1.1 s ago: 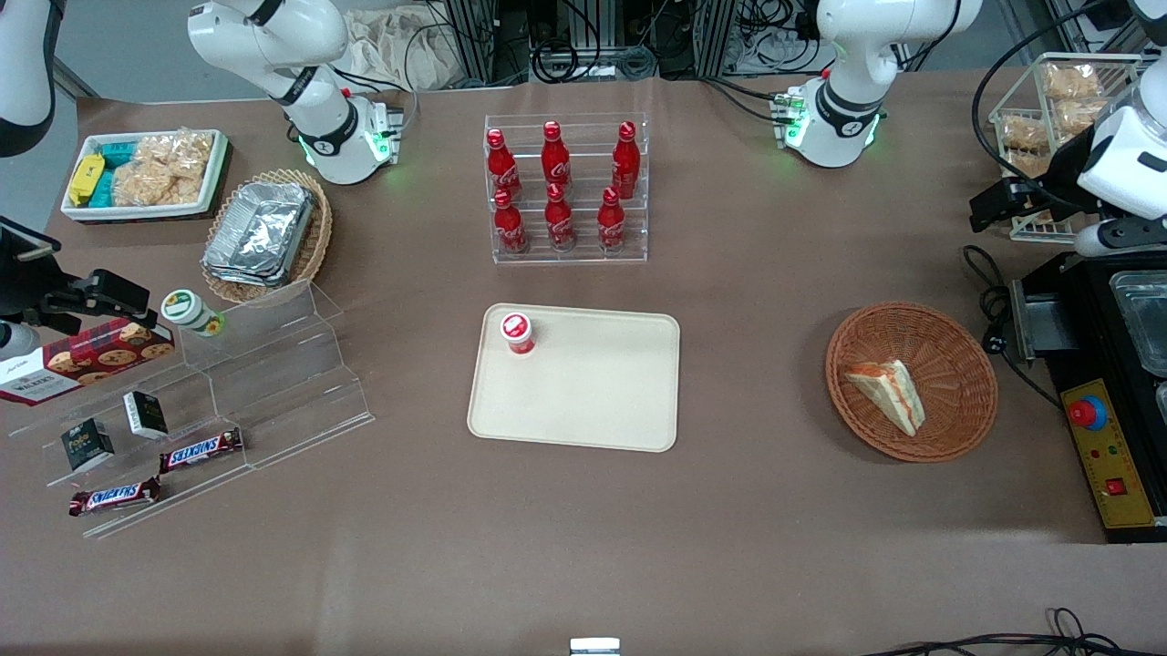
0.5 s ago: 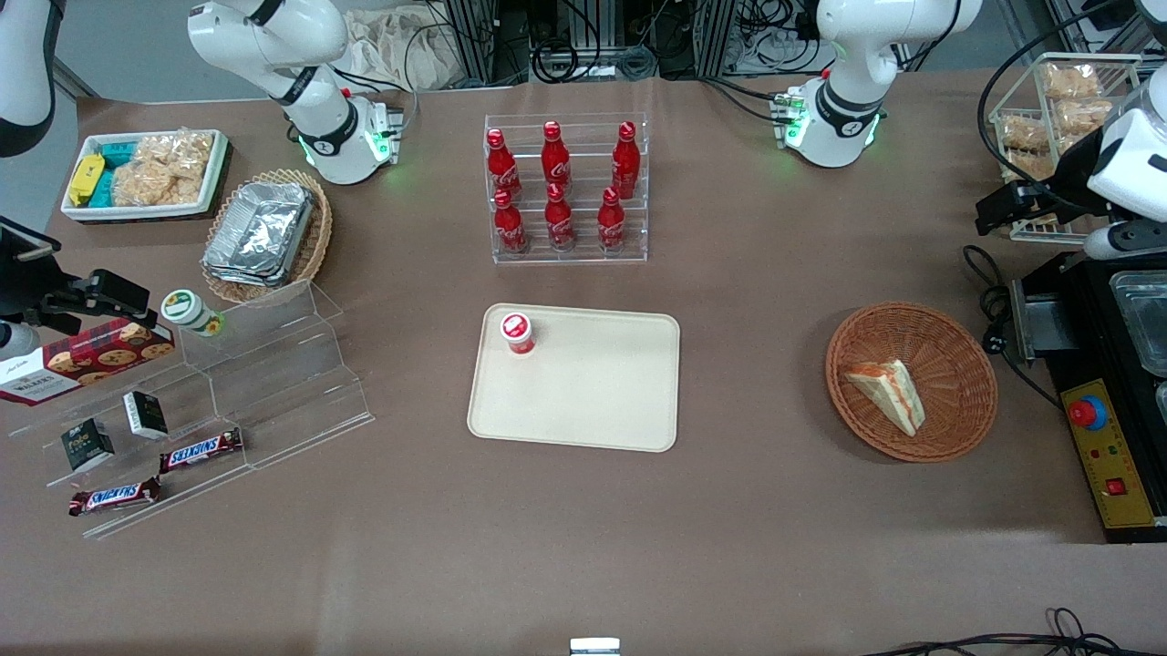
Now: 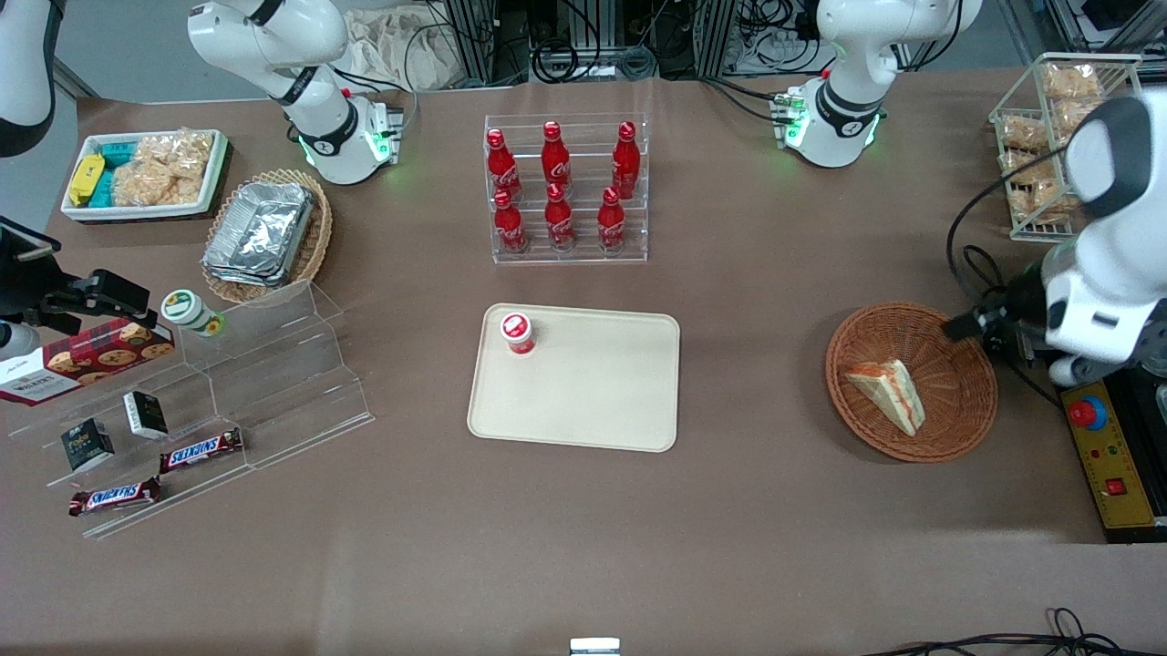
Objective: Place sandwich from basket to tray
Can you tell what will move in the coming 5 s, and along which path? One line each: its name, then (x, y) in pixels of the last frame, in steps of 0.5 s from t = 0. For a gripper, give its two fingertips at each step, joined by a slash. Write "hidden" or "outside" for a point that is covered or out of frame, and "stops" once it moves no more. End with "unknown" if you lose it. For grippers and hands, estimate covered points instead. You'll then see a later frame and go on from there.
wrapped triangular sandwich: (886, 392) (886, 392) (886, 393) (895, 394) (911, 378) (851, 341) (742, 296) hidden hidden hidden hidden
gripper: (954, 338)/(1009, 312) (904, 411)/(943, 379) (879, 420)/(914, 389) (886, 410)/(902, 397) (917, 385)/(928, 380) (884, 309)/(896, 305) (728, 251)/(740, 248) (660, 347)/(670, 344) (632, 387)/(639, 384) (626, 398)/(642, 391) (628, 421)/(674, 393)

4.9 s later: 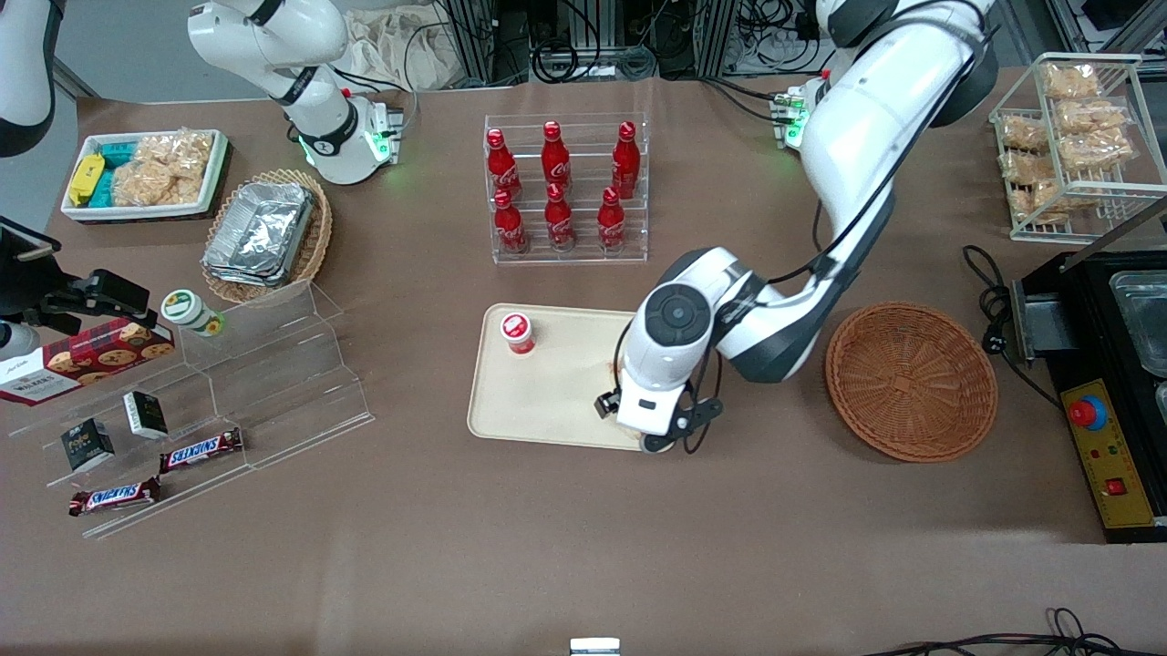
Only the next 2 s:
gripper: (617, 417)/(657, 394) (731, 411)/(780, 371) (850, 397)/(906, 362) (978, 347)/(1045, 325) (1003, 286)/(1069, 270)

